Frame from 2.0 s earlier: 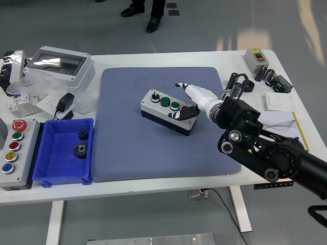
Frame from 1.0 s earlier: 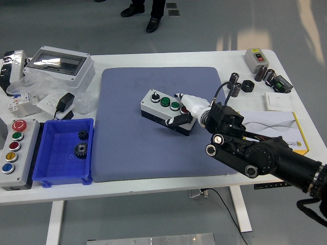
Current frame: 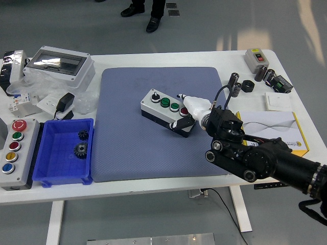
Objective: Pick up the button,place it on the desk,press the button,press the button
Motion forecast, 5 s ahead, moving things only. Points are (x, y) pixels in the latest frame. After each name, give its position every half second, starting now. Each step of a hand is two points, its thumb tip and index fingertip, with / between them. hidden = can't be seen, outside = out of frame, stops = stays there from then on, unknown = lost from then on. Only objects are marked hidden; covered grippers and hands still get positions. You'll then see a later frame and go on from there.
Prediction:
grey four-button control box: (169, 113) (169, 113) (170, 112) (170, 108) (154, 101) (154, 124) (157, 132) (157, 137) (158, 138) (160, 137) (162, 137)
white and black robot hand: (170, 126)/(177, 96) (171, 127)/(177, 97) (172, 126)/(177, 97) (172, 122)/(179, 94) (156, 117)/(160, 85) (163, 139)/(157, 106) (165, 147)/(158, 115) (166, 151)/(158, 120) (167, 152)/(158, 121) (169, 150)/(160, 120) (170, 150)/(162, 120)

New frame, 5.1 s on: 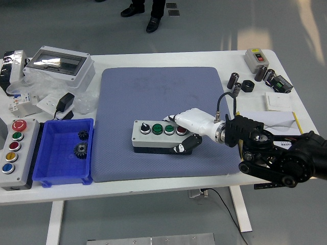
grey four-button control box: (162, 137) (166, 135) (167, 134) (168, 132) (169, 131) stops
white and black robot hand: (171, 150)/(163, 120) (175, 148)/(166, 118) (177, 145)/(164, 117) (178, 141)/(165, 114) (179, 139)/(166, 112) (179, 138)/(167, 111) (182, 132)/(169, 105) (195, 115)/(186, 86) (202, 110)/(195, 90) (201, 116)/(193, 110) (198, 122)/(190, 119)

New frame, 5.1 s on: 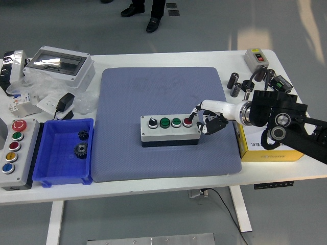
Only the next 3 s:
white and black robot hand: (197, 123)/(190, 120) (197, 124)/(189, 121) (198, 107)/(189, 103) (214, 81)/(207, 71) (236, 91)/(232, 73) (248, 99)/(243, 78) (252, 97)/(244, 77)

